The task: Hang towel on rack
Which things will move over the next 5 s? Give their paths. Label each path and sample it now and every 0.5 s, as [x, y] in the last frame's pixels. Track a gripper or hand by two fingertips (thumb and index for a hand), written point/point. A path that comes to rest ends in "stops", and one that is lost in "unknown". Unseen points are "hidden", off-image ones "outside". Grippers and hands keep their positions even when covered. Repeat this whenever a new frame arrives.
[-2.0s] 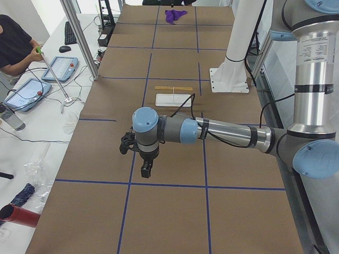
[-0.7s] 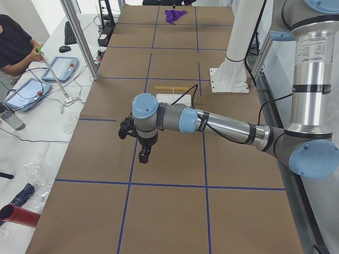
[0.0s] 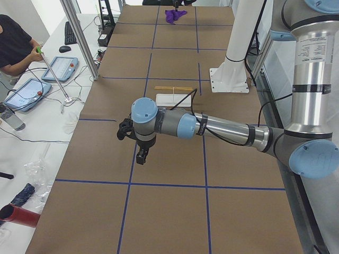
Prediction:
purple towel: [174, 15] [174, 15] [174, 15] [174, 15] [172, 16] [170, 16] [166, 17] [165, 25] [167, 37] [168, 45] [167, 46]
robot's left gripper: [143, 161]/[150, 144] [144, 160]/[151, 143] [144, 160]/[151, 143] [144, 159]/[151, 142] [144, 159]/[151, 142] [144, 156]/[152, 139] [143, 148]/[150, 131] [146, 124]/[149, 108] [150, 93]/[147, 78] [158, 73]/[151, 62] [165, 63]/[157, 53]
robot's right gripper: [176, 12]/[175, 7] [176, 15]/[175, 10] [176, 15]/[175, 11] [176, 14]/[176, 13] [173, 10]/[173, 10] [171, 4]/[171, 4] [168, 3]/[168, 3] [164, 11]/[164, 11] [167, 24]/[168, 24] [169, 29]/[169, 29] [166, 30]/[166, 30]

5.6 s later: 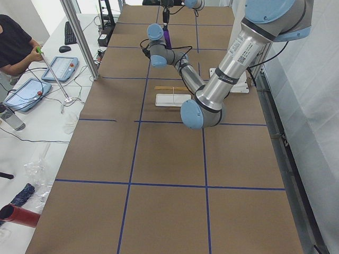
purple towel: [166, 47] [166, 46] [166, 46] [166, 46] [166, 53] [165, 61] [165, 73] hidden hidden hidden hidden
human hand on the left: [38, 49]/[42, 53] [38, 49]/[42, 53] [38, 49]/[42, 54] [34, 50]/[38, 55] [20, 35]/[22, 37] [5, 19]/[5, 18] [1, 15]/[0, 13] [9, 23]/[9, 23] [23, 37]/[25, 40] [36, 50]/[40, 55] [37, 50]/[41, 55]
robot's left gripper: [166, 58]/[158, 49] [166, 58]/[158, 50] [166, 57]/[160, 51] [163, 54]/[163, 54] [161, 54]/[161, 53] [161, 54]/[160, 53] [163, 64]/[163, 63] [164, 81]/[164, 81] [164, 89]/[164, 89] [166, 93]/[162, 89] [167, 100]/[159, 89]
robot's right gripper: [165, 31]/[165, 31] [165, 30]/[165, 30] [166, 29]/[166, 29] [166, 29]/[166, 29] [171, 32]/[171, 33] [172, 31]/[173, 32] [172, 30]/[173, 31] [171, 29]/[172, 30] stops

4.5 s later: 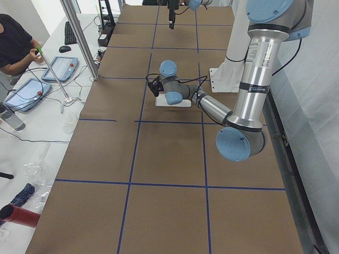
robot's left gripper: [165, 93]/[163, 89] [167, 100]/[159, 89] [166, 105]/[159, 93] [158, 116]/[154, 102] [150, 137]/[152, 122] [143, 160]/[151, 145] [142, 178]/[151, 161] [149, 179]/[155, 162] [154, 180]/[159, 162] [149, 176]/[156, 158] [147, 173]/[155, 156]
robot's right gripper: [171, 29]/[172, 30] [169, 28]/[171, 29] [167, 25]/[169, 26] [164, 21]/[167, 20] [169, 12]/[169, 9] [172, 3]/outside outside [177, 2]/outside stops

